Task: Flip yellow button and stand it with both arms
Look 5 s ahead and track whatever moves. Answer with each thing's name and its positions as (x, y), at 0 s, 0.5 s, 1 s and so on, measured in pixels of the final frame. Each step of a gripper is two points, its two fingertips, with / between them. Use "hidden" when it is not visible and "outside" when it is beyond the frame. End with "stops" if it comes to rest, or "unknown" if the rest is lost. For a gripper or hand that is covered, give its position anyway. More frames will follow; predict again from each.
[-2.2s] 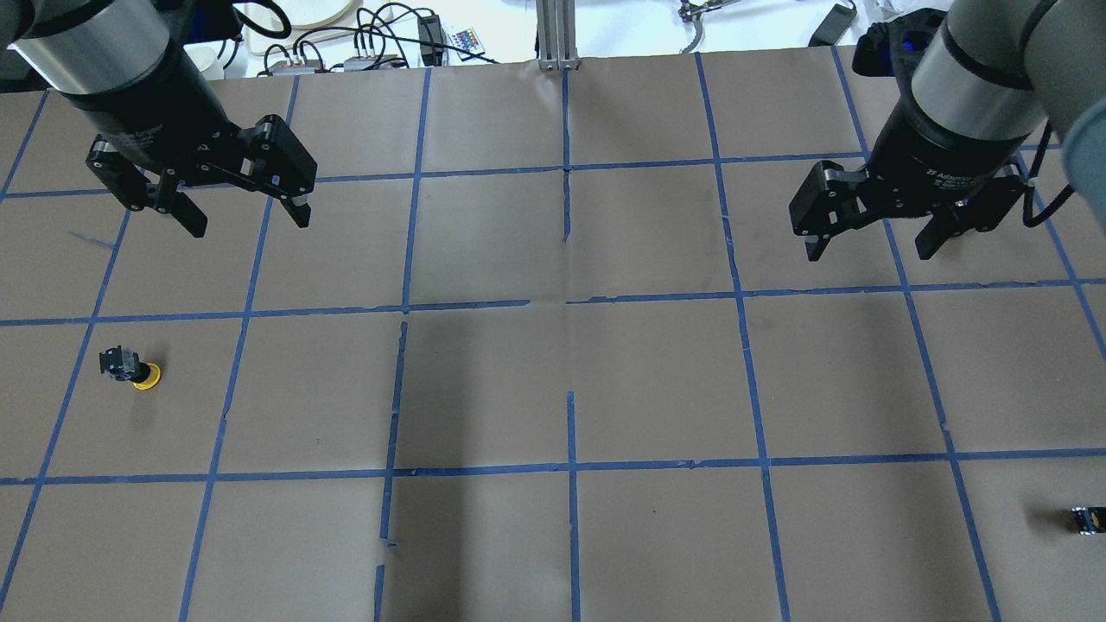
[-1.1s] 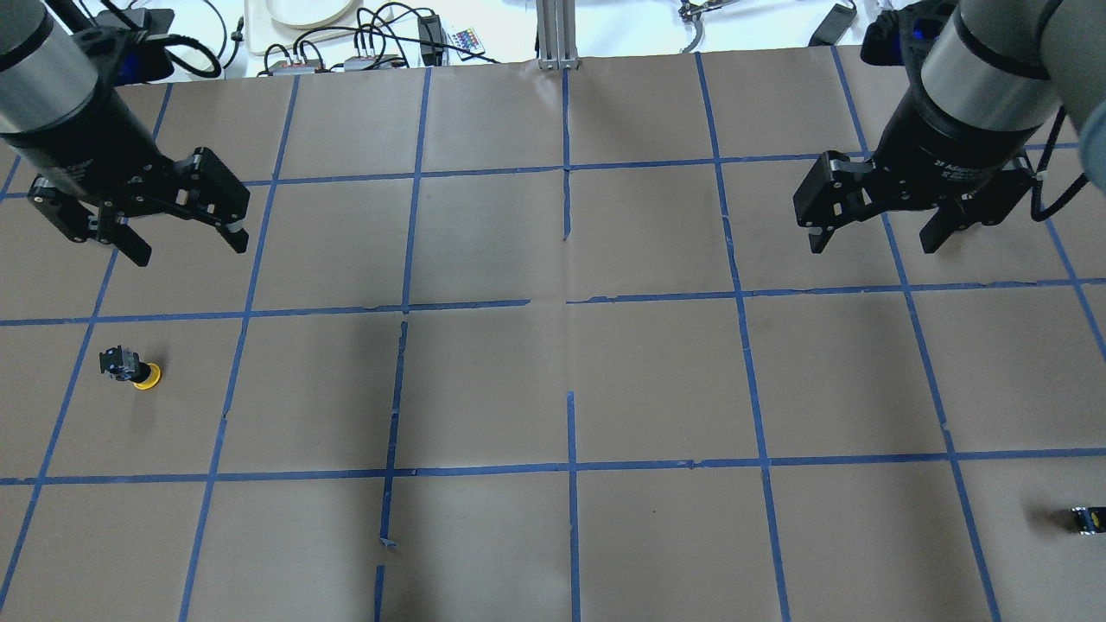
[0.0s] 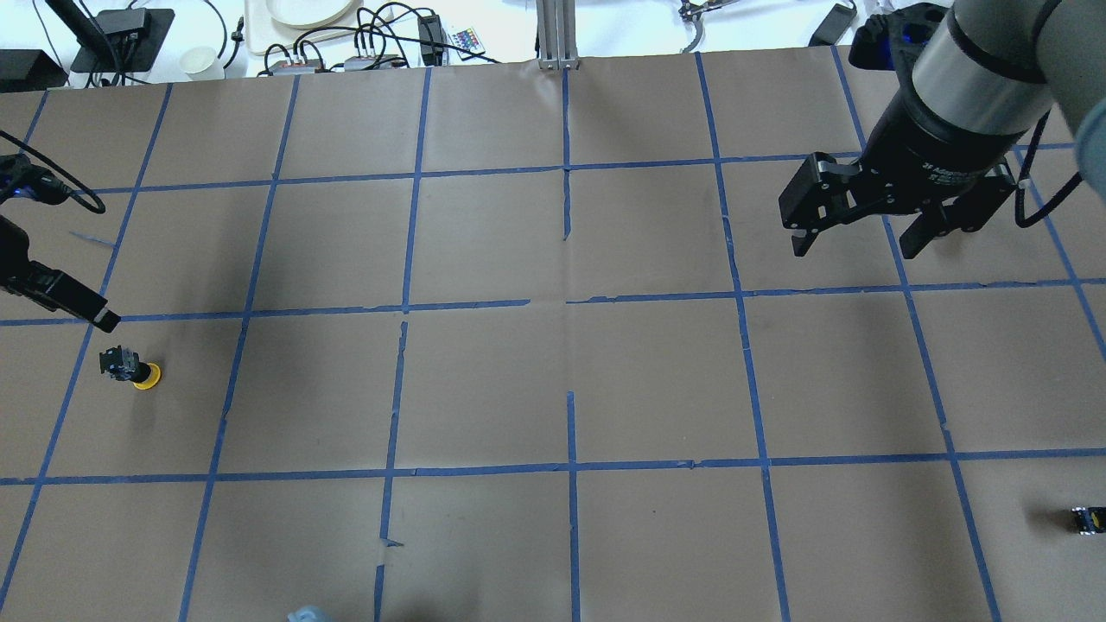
yellow push button: (130, 368) (130, 368) (130, 368) (130, 368) (130, 368) (130, 368) (130, 369) (141, 367) (167, 358) (282, 335) (409, 267)
robot's left gripper: (58, 305)/(111, 324) (51, 309)/(78, 351) (80, 319)/(89, 372) (101, 329)/(108, 384) (114, 340)/(118, 394) (116, 343)/(120, 393) (115, 344)/(118, 389) (118, 353)/(120, 377) (144, 345)/(149, 368) (259, 325)/(267, 340) (392, 268)/(399, 269)
robot's right gripper: (801, 248)/(900, 251) (797, 247)/(895, 251) (790, 254)/(885, 258) (793, 259)/(888, 262) (795, 259)/(890, 262) (795, 255)/(890, 258) (795, 255)/(890, 257) (795, 255)/(890, 258) (787, 248)/(881, 256) (765, 212)/(852, 260) (750, 172)/(808, 254)

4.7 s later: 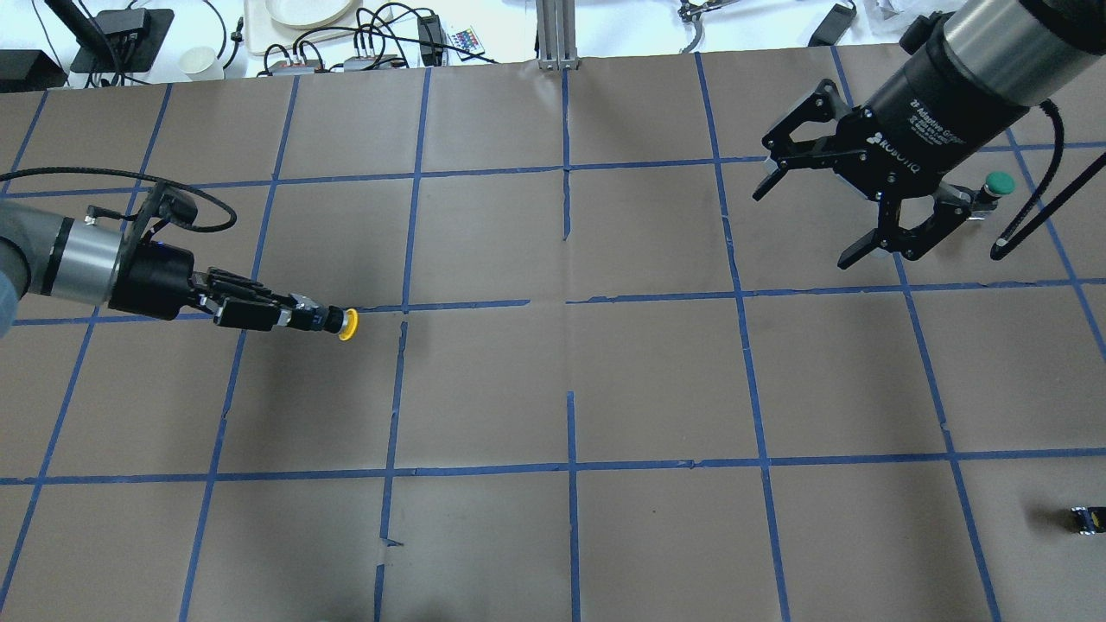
yellow push button: (323, 320) (452, 241) (534, 191) (554, 163) (570, 152) stops
robot's left gripper: (304, 310)/(312, 320) (437, 245)/(443, 240) (522, 199)/(523, 180) (544, 175)/(540, 148) (559, 165)/(553, 136) stops
robot's right gripper: (761, 198)/(838, 260) (741, 175)/(793, 262) (702, 175)/(738, 272) (683, 128)/(698, 228) (675, 100)/(679, 197) (654, 112)/(656, 208) (635, 117)/(638, 215) (630, 108)/(630, 208) (623, 111)/(623, 210) (611, 118)/(613, 217) (600, 125)/(603, 221)

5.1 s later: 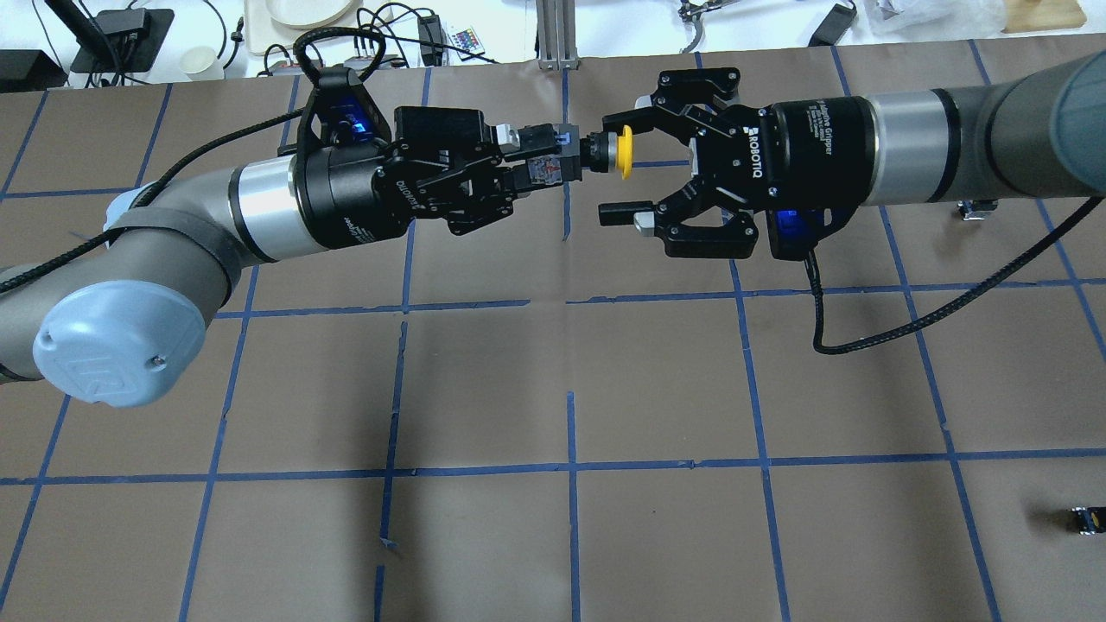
yellow push button: (575, 155) (577, 160) (578, 160) (589, 152) (710, 185) (840, 260) (980, 283) (1052, 272) (1071, 277) (1063, 293) (1040, 302)
robot's left gripper: (566, 167)/(560, 138) (567, 169)/(561, 140) (565, 173)/(557, 132) (537, 188)/(528, 118) (436, 219)/(461, 172) (321, 223)/(379, 208) (274, 202)/(352, 210) (260, 206)/(346, 200) (244, 206)/(332, 198) (241, 199)/(329, 190) (243, 189)/(332, 182)
robot's right gripper: (599, 128)/(601, 217) (593, 145)/(594, 191) (594, 142)/(594, 187) (608, 136)/(608, 179) (718, 167)/(728, 211) (841, 236)/(866, 271) (985, 270)/(1019, 280) (1055, 263)/(1077, 253) (1082, 277)/(1092, 255) (1071, 301)/(1075, 277) (1049, 308)/(1053, 285)

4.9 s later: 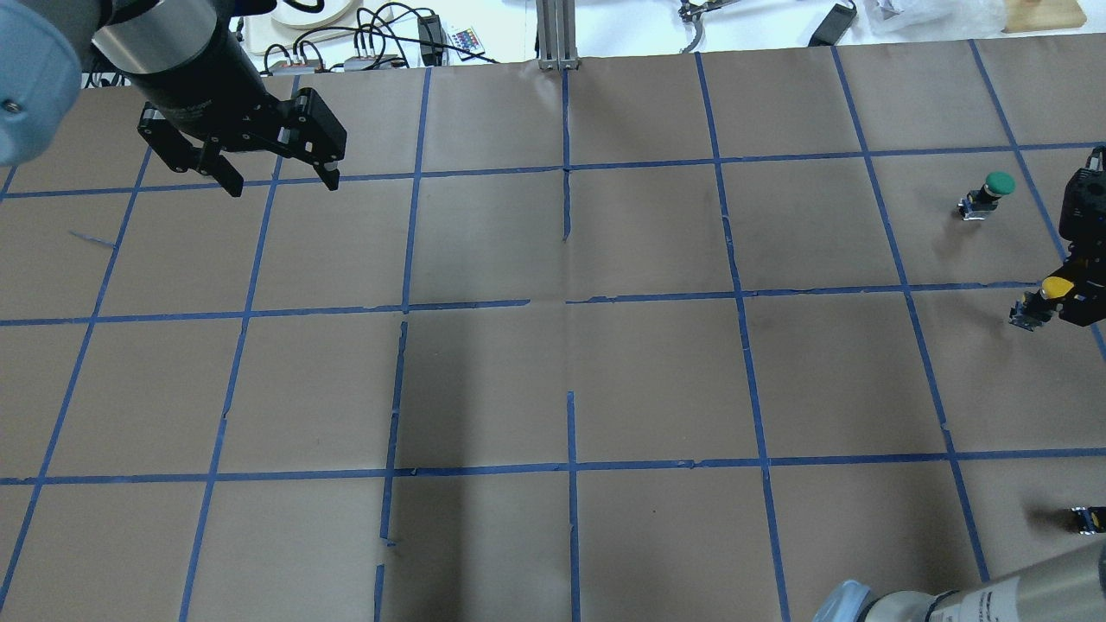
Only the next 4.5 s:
robot's right gripper: (1051, 308)/(1055, 285) (1042, 311)/(1046, 288) (1037, 312)/(1042, 283) (1047, 310)/(1057, 258) (1076, 272)/outside (1019, 237)/(1098, 224) (887, 225)/(977, 238) (805, 231)/(905, 249) (795, 244)/(901, 261) (794, 266)/(898, 275)

